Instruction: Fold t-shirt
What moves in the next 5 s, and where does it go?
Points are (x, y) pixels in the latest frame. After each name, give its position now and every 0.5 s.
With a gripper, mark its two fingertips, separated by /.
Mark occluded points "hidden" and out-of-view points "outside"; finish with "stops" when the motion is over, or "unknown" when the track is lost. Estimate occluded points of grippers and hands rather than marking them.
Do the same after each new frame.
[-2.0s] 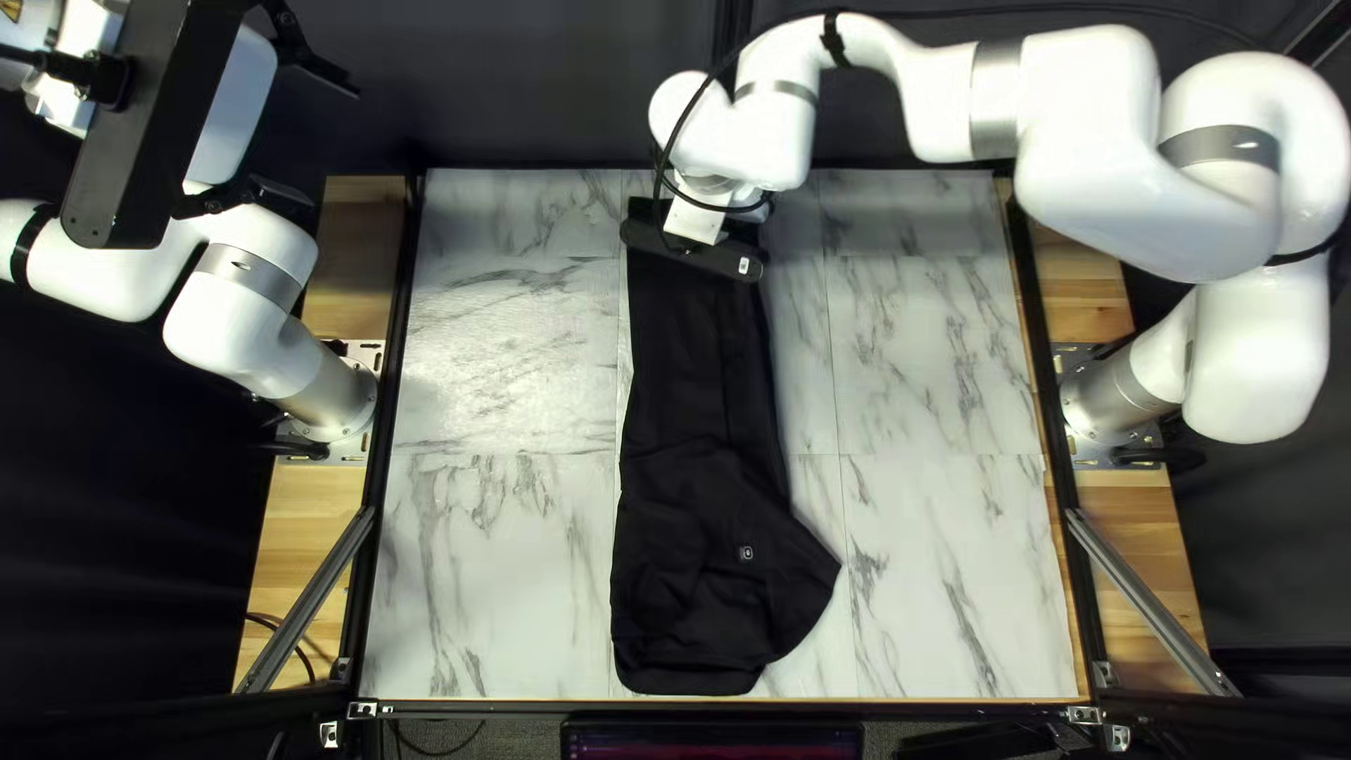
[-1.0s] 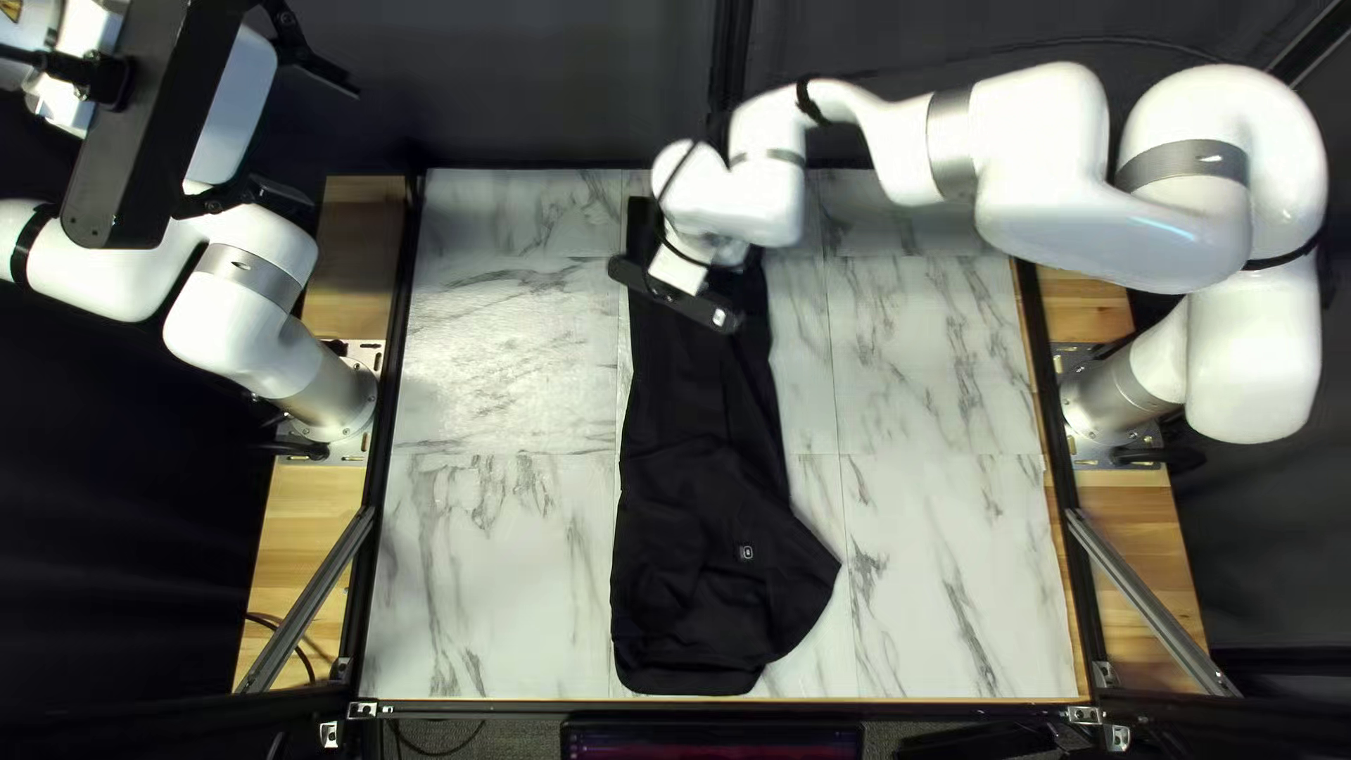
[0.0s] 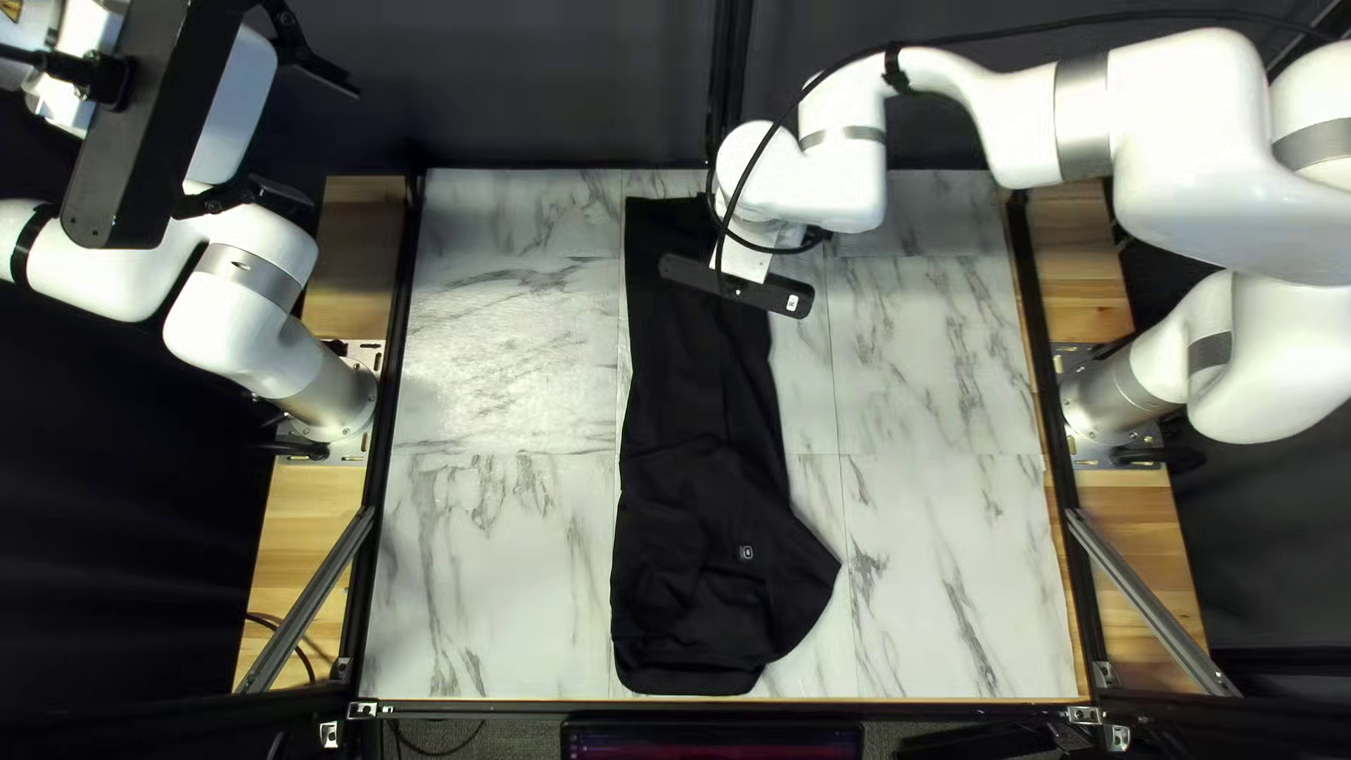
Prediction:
right gripper: (737, 230)/(798, 247) (705, 229)/(768, 242) (680, 232)/(744, 240) (677, 239)/(740, 242) (712, 239)/(771, 245) (753, 236)/(795, 247) (753, 229)/(773, 235) (749, 227)/(759, 231) (757, 233)/(768, 237) (752, 231)/(763, 236) (730, 220)/(741, 224)

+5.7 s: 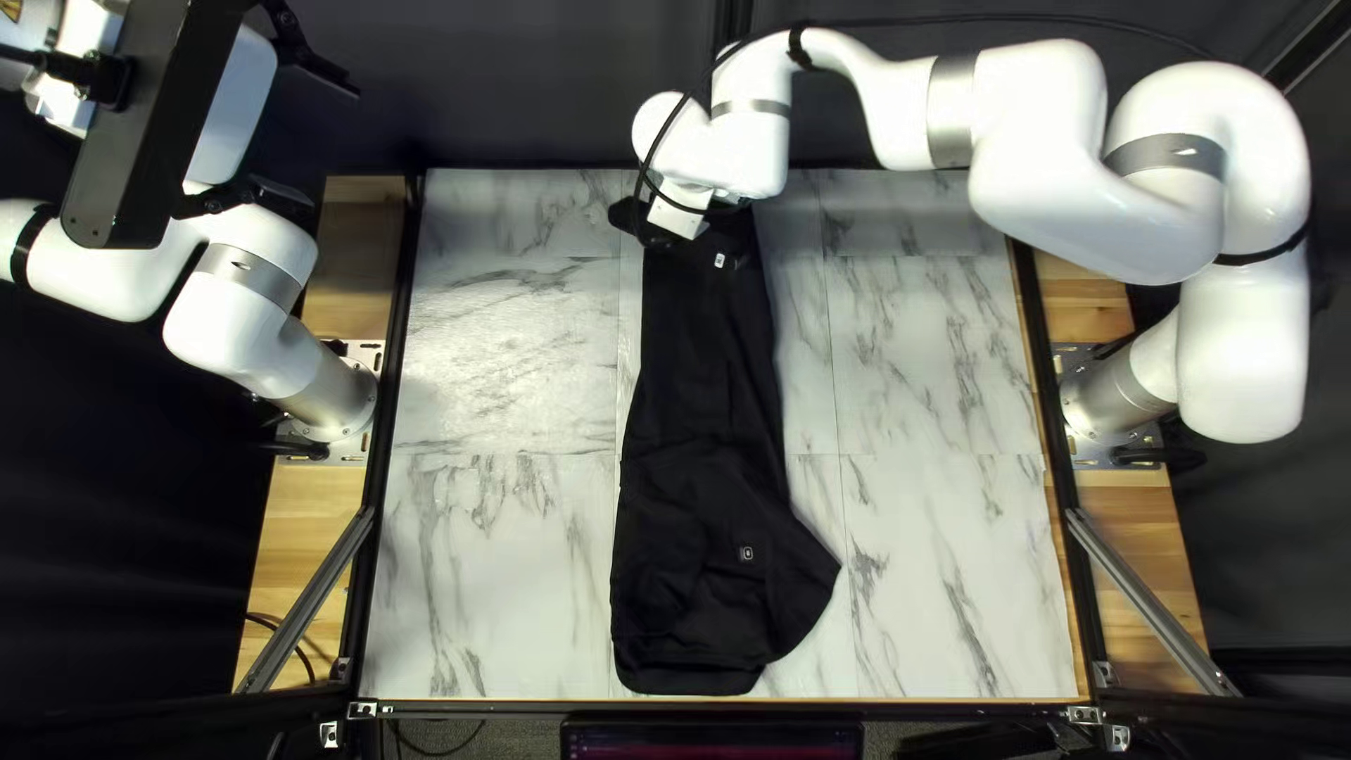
right gripper: (699, 205)/(711, 209) (701, 224)/(727, 235) (703, 244)/(743, 262) (707, 274)/(759, 297) (715, 340)/(775, 360) (710, 368)/(774, 387) (701, 412)/(769, 433) (689, 451)/(760, 470) (675, 441)/(739, 469) (689, 447)/(746, 480) (695, 451)/(749, 487)

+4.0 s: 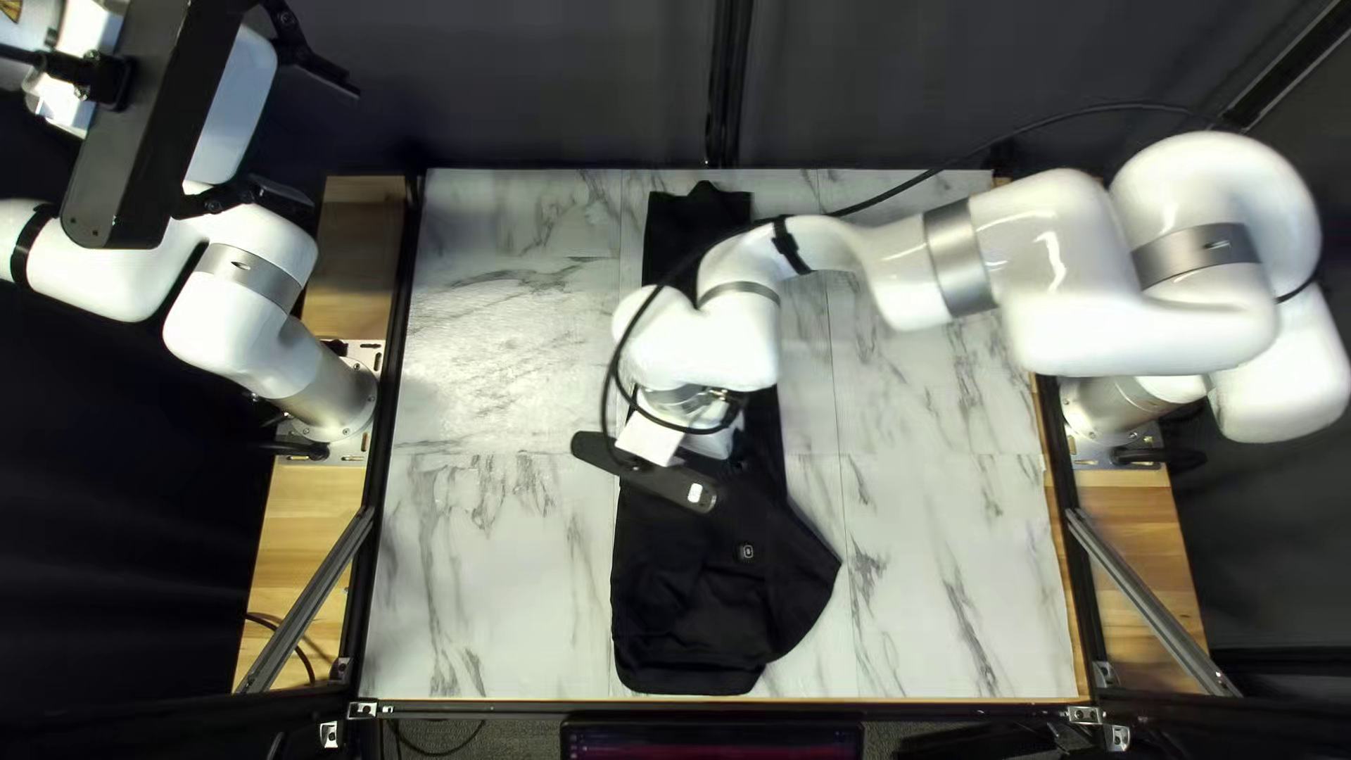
right gripper: (675, 441)/(739, 469) (689, 447)/(746, 480) (695, 451)/(749, 487) (707, 455)/(760, 489) (736, 464)/(775, 490) (751, 470)/(765, 480) (759, 469)/(770, 477) (725, 446)/(734, 457) (692, 445)/(717, 471) (688, 475)/(728, 513) (695, 518)/(744, 563)

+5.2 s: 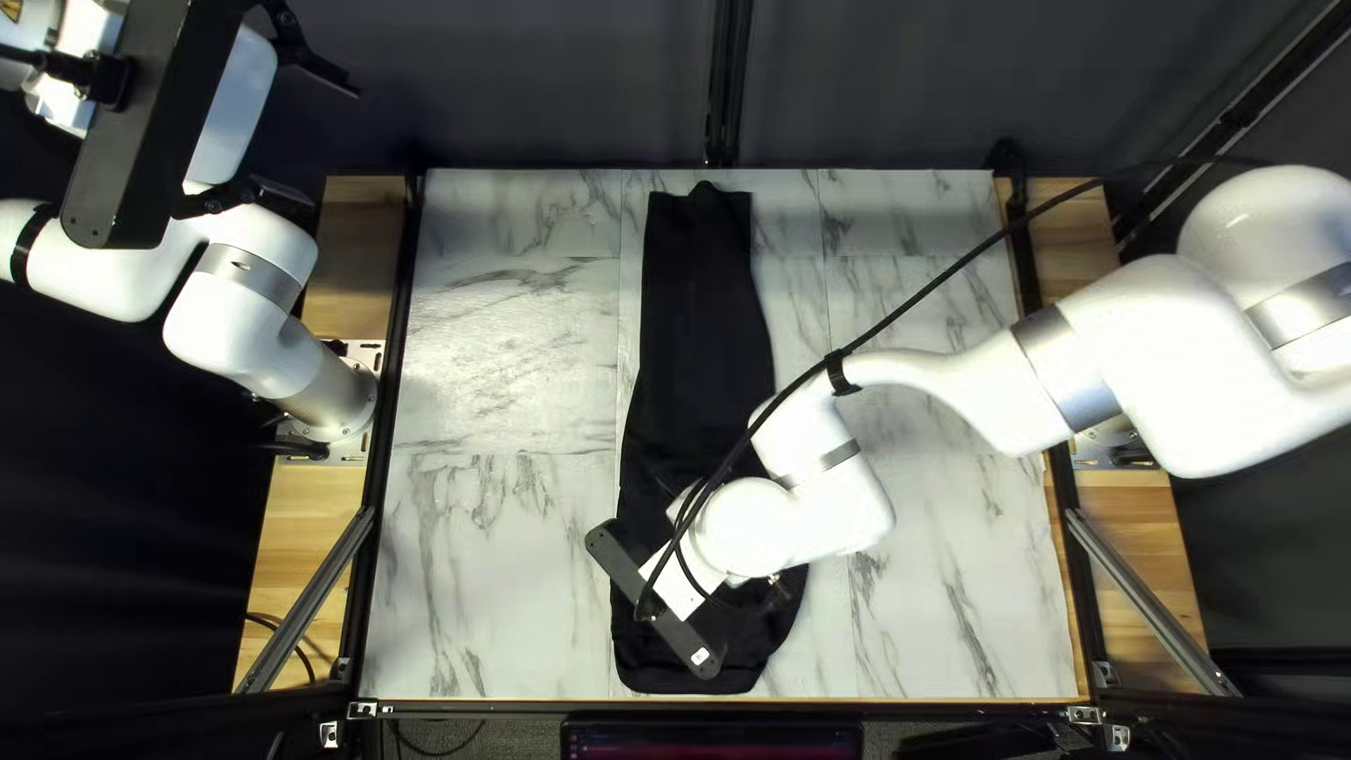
right gripper: (695, 530)/(743, 576) (701, 546)/(747, 599) (718, 547)/(747, 608) (729, 551)/(756, 607) (740, 556)/(764, 606) (749, 561)/(769, 605) (747, 570)/(759, 600) (746, 579)/(749, 594) (705, 582)/(705, 595) (676, 579)/(676, 592) (670, 578)/(670, 606)

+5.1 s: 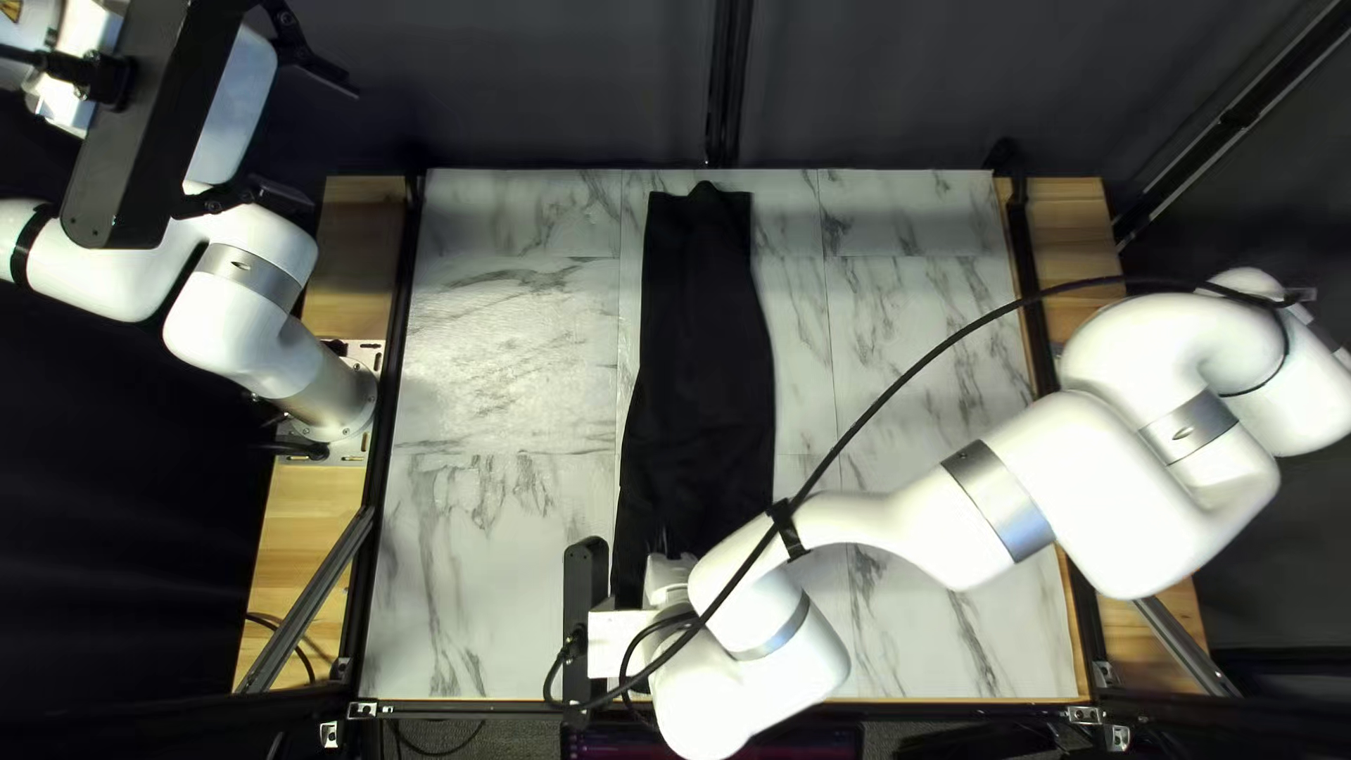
right gripper: (669, 578)/(669, 610) (649, 565)/(664, 632) (675, 536)/(690, 608) (804, 449)/(766, 527) (850, 383)/(817, 460) (900, 315)/(871, 391) (1022, 209)/(1001, 291) stops

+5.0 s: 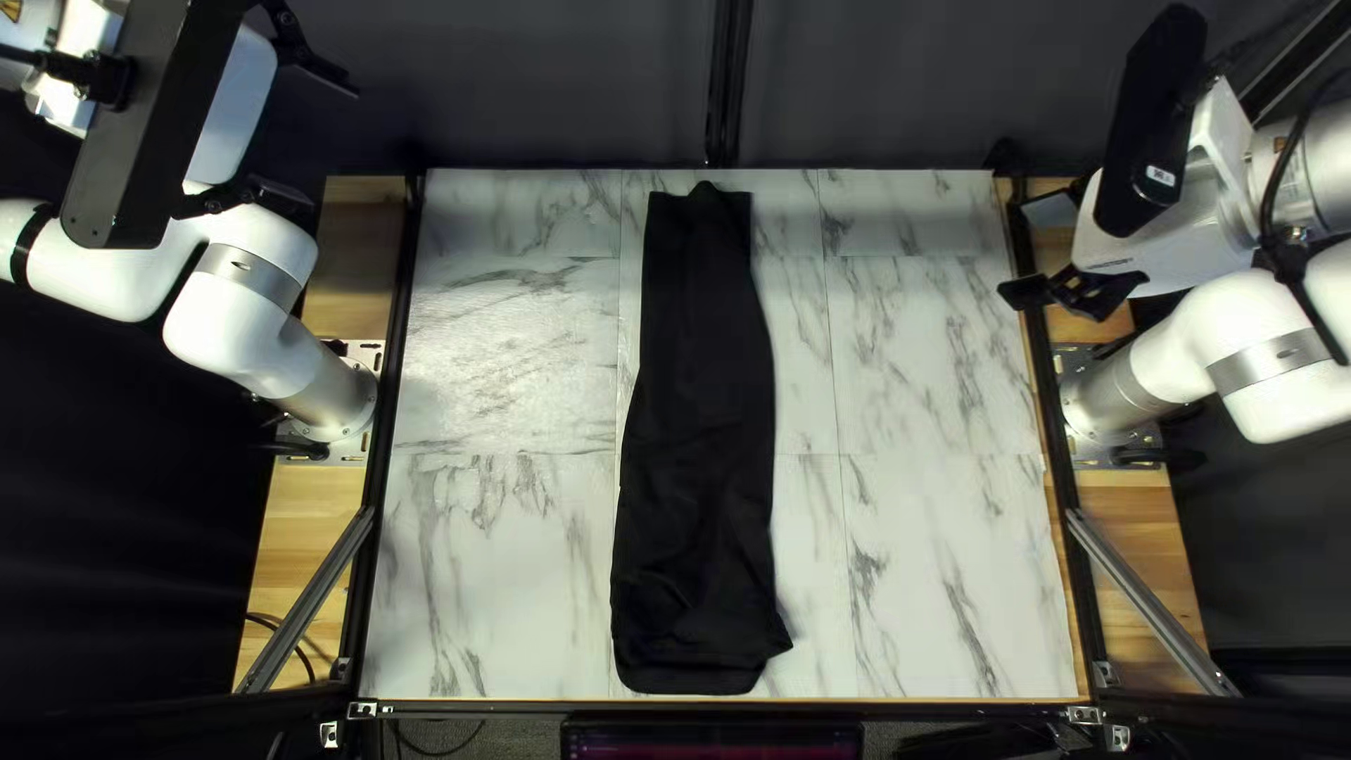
left gripper: (359, 93)/(317, 205) (401, 112)/(354, 223) (482, 188)/(435, 294) (563, 295)/(523, 393) (644, 401)/(610, 492) (641, 495)/(630, 582) (638, 589)/(650, 671) (629, 534)/(652, 611) (629, 540)/(652, 615) (631, 543)/(650, 601) (635, 562)/(644, 587)

